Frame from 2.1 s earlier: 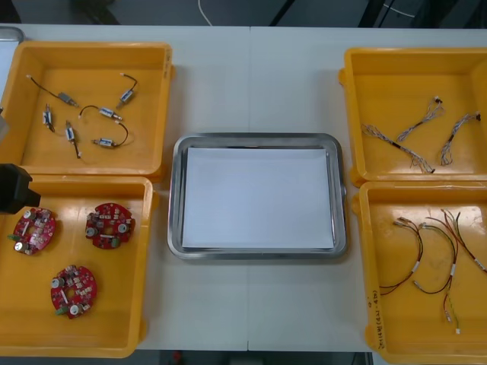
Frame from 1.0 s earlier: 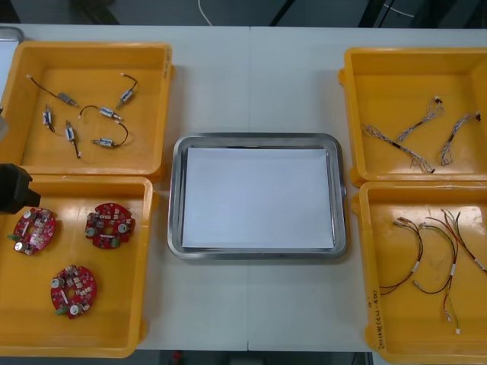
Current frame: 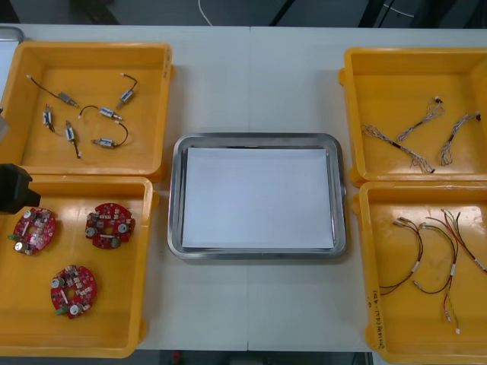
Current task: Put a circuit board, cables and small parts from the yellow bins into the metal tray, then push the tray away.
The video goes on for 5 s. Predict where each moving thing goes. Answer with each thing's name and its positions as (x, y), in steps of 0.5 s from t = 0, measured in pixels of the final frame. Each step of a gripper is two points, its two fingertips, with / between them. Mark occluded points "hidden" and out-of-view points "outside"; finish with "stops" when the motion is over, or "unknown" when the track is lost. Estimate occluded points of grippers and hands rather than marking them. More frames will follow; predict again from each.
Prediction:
left gripper: (40, 199)/(32, 179) (40, 199)/(32, 179) (40, 199)/(32, 179) (40, 201)/(32, 181) (40, 203)/(32, 182) (41, 202)/(33, 182) (34, 208)/(23, 189) (25, 217)/(10, 197) (26, 226)/(10, 207) (32, 235)/(18, 218) (37, 240)/(23, 222)

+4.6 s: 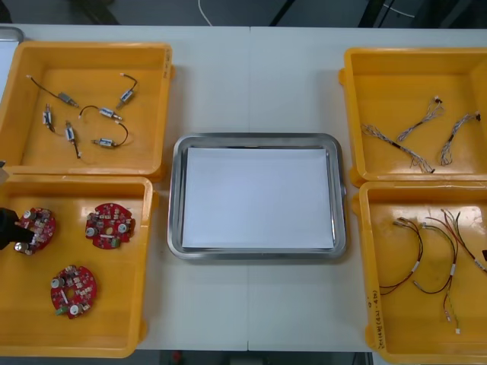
round red circuit board: (34, 230) (33, 230) (33, 230) (33, 230) (33, 230) (35, 230) (39, 230) (52, 225) (67, 219) (82, 212) (138, 206)
multicoloured wire cable: (473, 255) (473, 255) (473, 255) (473, 255) (473, 255) (477, 252) (483, 250) hidden hidden hidden hidden
left gripper: (34, 237)/(19, 220) (37, 241)/(24, 223) (37, 240)/(24, 223) (34, 239)/(21, 223) (36, 240)/(23, 225) (33, 242)/(26, 229) (34, 243)/(28, 230) (44, 238)/(38, 226) (56, 232)/(50, 220) (68, 226)/(62, 214) (125, 219)/(120, 208)
right gripper: (482, 252)/(485, 240) (481, 261)/(485, 248) (477, 265)/(485, 253) (472, 269)/(485, 259) (469, 271)/(483, 262) (477, 268)/(484, 262) outside outside outside outside outside

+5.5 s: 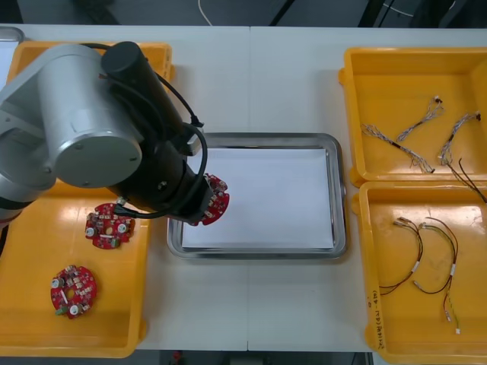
round red circuit board: (205, 200) (210, 210) (213, 217) (212, 219) stops
multicoloured wire cable: (484, 199) (482, 198) (478, 199) (470, 203) (462, 207) (402, 203) (328, 197) (294, 202) (287, 208) (280, 215) (279, 217)
left gripper: (194, 211)/(189, 201) (200, 220)/(194, 210) (204, 224)/(197, 213) (206, 221)/(195, 206) (207, 217)/(192, 199) (181, 180)/(167, 161) (148, 135)/(137, 116) (104, 122)/(88, 109) (85, 123)/(61, 116) (66, 123)/(34, 123) (60, 119)/(35, 120)
right gripper: outside outside (482, 216)/(484, 210) (474, 220)/(478, 213) (465, 223)/(471, 217) (407, 219)/(412, 213) (337, 214)/(341, 207) (297, 212)/(300, 205) (292, 220)/(295, 214) (288, 228)/(290, 222) (289, 231)/(291, 225)

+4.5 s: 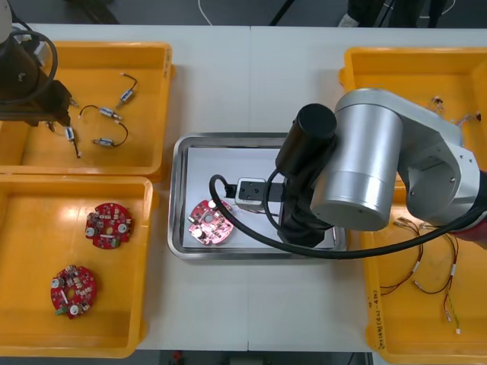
small silver motor with wire: (49, 120) (48, 119) (48, 119) (47, 119) (46, 119) (47, 117) (49, 114) (52, 111) (67, 109) (102, 106) (135, 108)
left gripper: (66, 123)/(34, 123) (60, 119)/(35, 120) (53, 115)/(36, 116) (51, 114)/(39, 115) (50, 113)/(40, 115) (50, 112)/(41, 114) (52, 109)/(43, 111) (54, 106)/(45, 108) (69, 103)/(60, 105) (104, 100)/(95, 103) (137, 102)/(128, 105)
right gripper: (288, 228)/(290, 222) (289, 231)/(291, 225) (290, 234)/(293, 228) (290, 236)/(294, 225) (293, 235)/(297, 217) (309, 213)/(315, 197) (340, 169)/(351, 161) (370, 125)/(386, 126) (398, 99)/(416, 105) (421, 101)/(440, 103) (441, 102)/(460, 103)

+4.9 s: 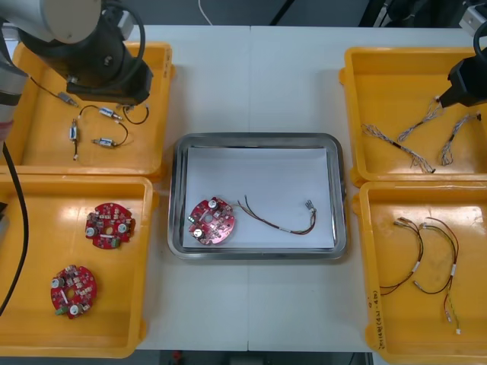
small silver motor with wire: (130, 104) (155, 124) (180, 145) (205, 165) (207, 169) stops
grey bundled cable: (456, 137) (456, 137) (456, 137) (456, 137) (456, 137) (456, 137) (456, 137) (456, 137) (455, 137) (453, 137) (459, 125)
left gripper: (132, 98)/(123, 100) (157, 119)/(148, 121) (182, 140)/(173, 142) (208, 161)/(199, 163) (210, 165)/(201, 167) (215, 163)/(197, 170) (212, 158)/(188, 168) (182, 143)/(153, 151) (140, 119)/(111, 132) (109, 103)/(82, 118) (94, 95)/(69, 111)
right gripper: (439, 102)/(458, 103) (447, 104)/(467, 105) (454, 106)/(475, 107) (462, 108)/(484, 109) (456, 116)/(485, 124) (450, 121)/(478, 130) (445, 133)/(471, 145) (443, 137)/(468, 150) (438, 140)/(462, 155) (440, 143)/(453, 151) (448, 131)/(456, 135)

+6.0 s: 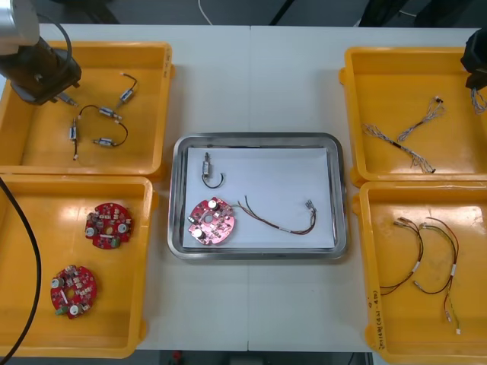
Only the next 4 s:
small silver motor with wire: (61, 96) (61, 96) (61, 96) (61, 96) hidden hidden (68, 92) (74, 93) (86, 100)
grey bundled cable: (478, 82) (419, 91) (361, 100) (318, 117) (298, 141) (284, 156) (280, 163) stops
left gripper: (78, 85)/(55, 102) (77, 88)/(56, 103) (76, 90)/(57, 104) (74, 93)/(60, 104) (72, 95)/(63, 102) (72, 94)/(64, 99) (73, 89)/(66, 95) (80, 90)/(72, 95) (91, 97)/(83, 102)
right gripper: (466, 85)/(476, 89) (414, 95)/(421, 95) (361, 106)/(366, 101) (325, 122)/(328, 115) (310, 145)/(311, 138) (295, 160)/(296, 153) (290, 168)/(291, 162) (290, 174)/(292, 161) (293, 176)/(296, 157)

